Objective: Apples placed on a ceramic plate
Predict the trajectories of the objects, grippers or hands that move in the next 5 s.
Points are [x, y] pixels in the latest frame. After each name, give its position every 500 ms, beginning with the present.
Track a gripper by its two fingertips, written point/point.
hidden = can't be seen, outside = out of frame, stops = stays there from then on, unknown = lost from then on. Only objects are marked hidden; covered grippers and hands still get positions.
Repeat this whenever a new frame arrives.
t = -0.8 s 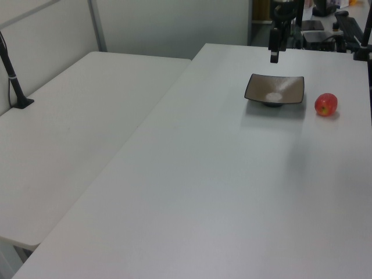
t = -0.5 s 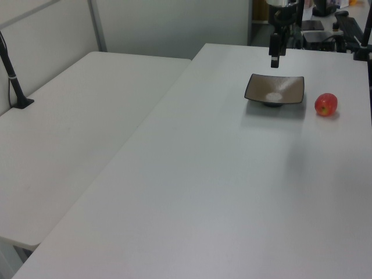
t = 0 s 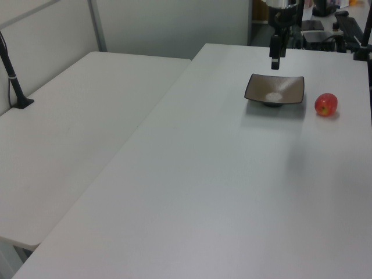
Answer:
red apple: [326, 105] [326, 105] [326, 105] [326, 105] [326, 105] [326, 105] [328, 106] [326, 100] [311, 81] [291, 82] [278, 90]
gripper: [281, 58]/[275, 69] [297, 62]/[301, 74] [319, 65]/[336, 76] [315, 80]/[336, 90] [315, 91]/[336, 99] [318, 96]/[339, 103] [321, 100]/[337, 105] [320, 96]/[335, 102] [307, 78]/[321, 85] [287, 66]/[298, 75] [283, 67]/[297, 79]

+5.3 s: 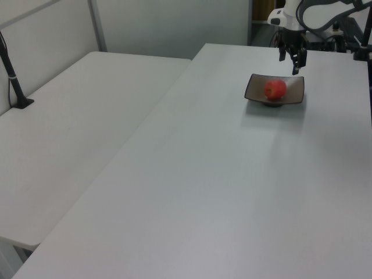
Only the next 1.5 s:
gripper: [282, 62]/[294, 74] [288, 51]/[291, 62] [283, 50]/[278, 60] [281, 64]/[276, 76]

